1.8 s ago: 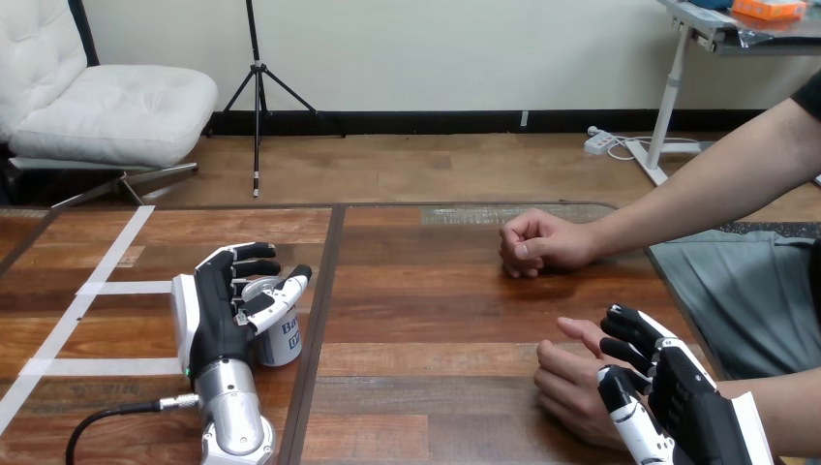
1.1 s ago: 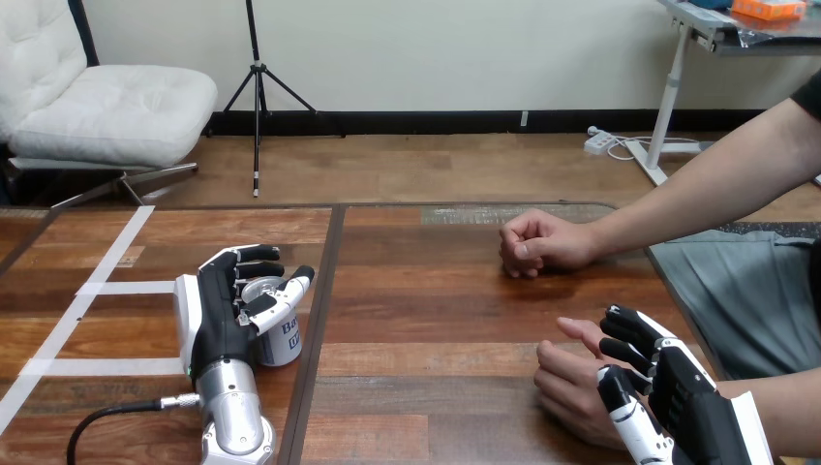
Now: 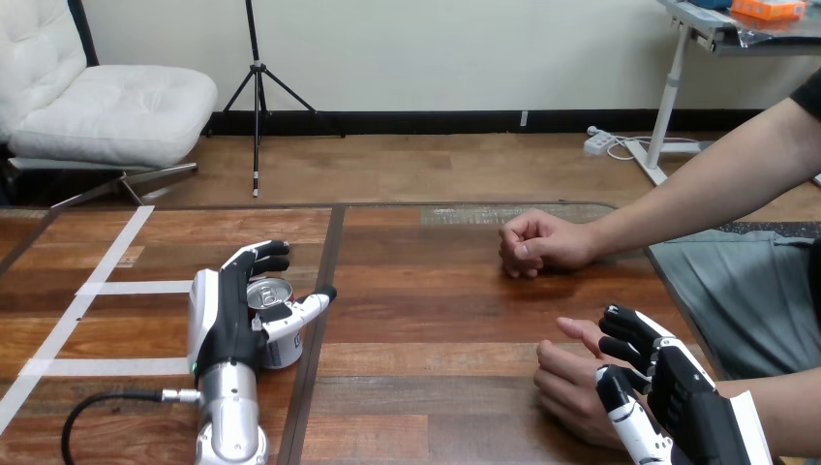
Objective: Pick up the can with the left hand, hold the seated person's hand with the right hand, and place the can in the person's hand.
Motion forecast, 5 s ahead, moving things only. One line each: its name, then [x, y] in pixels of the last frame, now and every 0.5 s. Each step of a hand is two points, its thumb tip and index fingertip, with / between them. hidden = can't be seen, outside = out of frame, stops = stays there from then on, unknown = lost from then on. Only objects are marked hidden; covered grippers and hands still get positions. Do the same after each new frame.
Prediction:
left robot hand: [332, 292]/[289, 247] [325, 303]/[282, 261] [321, 292]/[280, 252] [320, 285]/[281, 249] [318, 285]/[281, 251] [315, 284]/[281, 254] [313, 286]/[281, 257] [313, 288]/[282, 260] [314, 288]/[283, 260] [319, 290]/[285, 259] [319, 294]/[287, 262]

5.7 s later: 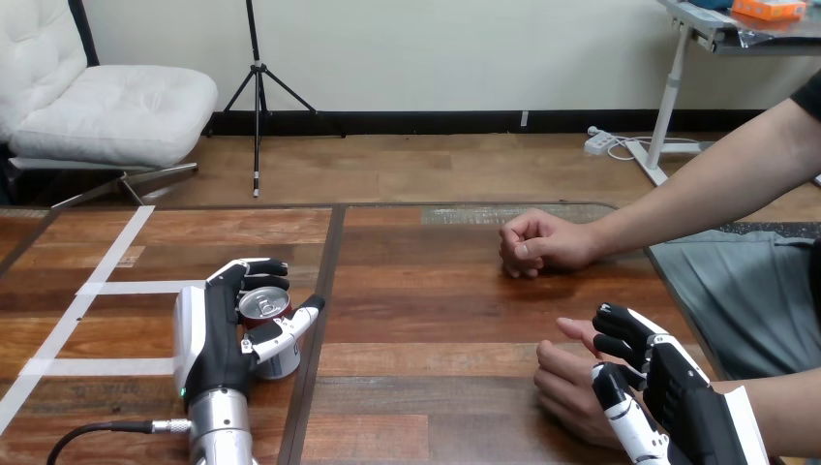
left robot hand: [319, 299]/[287, 268] [316, 298]/[285, 269] [312, 297]/[282, 269] [310, 297]/[281, 268] [312, 296]/[281, 263] [316, 298]/[281, 260] [314, 297]/[281, 264] [310, 296]/[280, 268] [307, 294]/[278, 270] stops

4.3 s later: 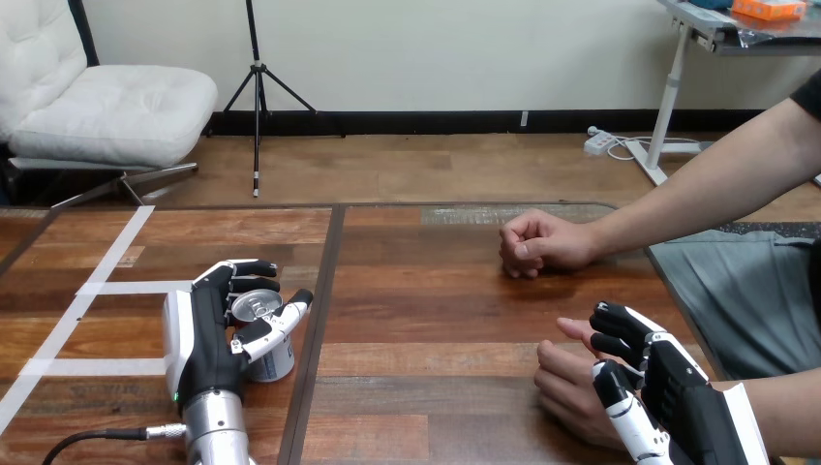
left robot hand: [307, 294]/[277, 270] [304, 293]/[275, 270] [305, 292]/[275, 269] [305, 291]/[275, 269] [308, 286]/[279, 265] [316, 276]/[287, 256] [323, 267]/[295, 247] [323, 265]/[296, 245] [322, 266]/[292, 241] [321, 276]/[281, 236] [315, 293]/[268, 247]
right robot hand: [600, 366]/[597, 307] [599, 366]/[595, 307] [599, 366]/[595, 307] [599, 366]/[594, 307] [598, 365]/[592, 306] [594, 363]/[588, 304] [591, 359]/[584, 300] stops

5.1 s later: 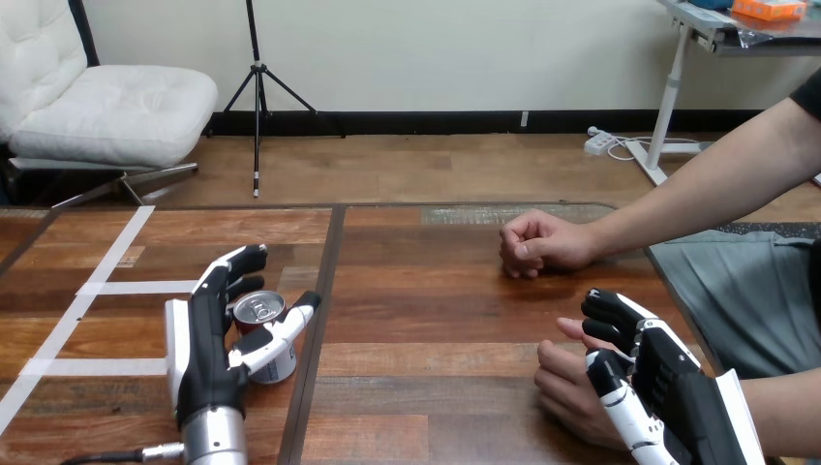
left robot hand: [314, 297]/[266, 249] [313, 312]/[262, 265] [314, 320]/[264, 271] [315, 323]/[267, 276] [314, 326]/[269, 280] [314, 328]/[270, 283] [308, 327]/[267, 288] [306, 327]/[266, 291] stops

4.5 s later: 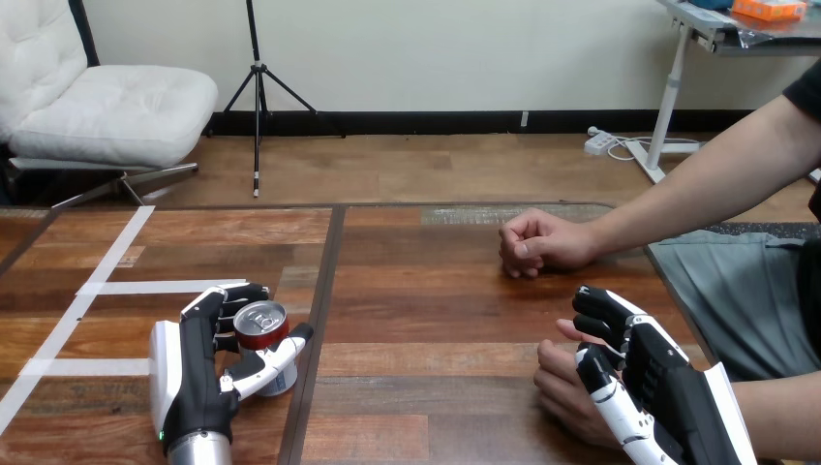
red and white drink can: [267, 348] [265, 351] [264, 354] [263, 356] [264, 356] [265, 356] [268, 357] [273, 361] stops
left robot hand: [305, 329]/[268, 293] [304, 327]/[266, 295] [302, 326]/[263, 297] [302, 325]/[262, 298] [303, 325]/[263, 298] [304, 325]/[264, 298] [306, 321]/[266, 294] [310, 311]/[272, 283] [314, 300]/[277, 272] [318, 285]/[283, 257] [326, 284]/[288, 254]

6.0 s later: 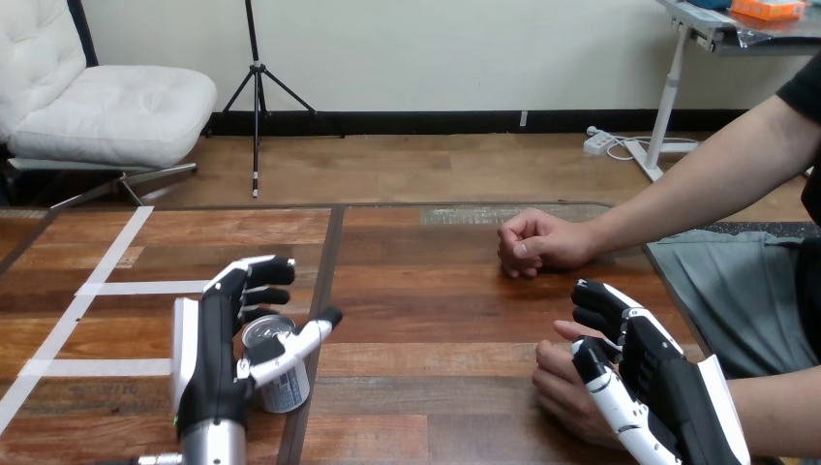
left robot hand: [337, 313]/[294, 266] [317, 349]/[269, 288] [310, 371]/[260, 302] [315, 383]/[269, 309] [312, 386]/[269, 311] [307, 380]/[267, 308] [309, 374]/[272, 308] [305, 371]/[266, 308] [310, 376]/[262, 310] stops

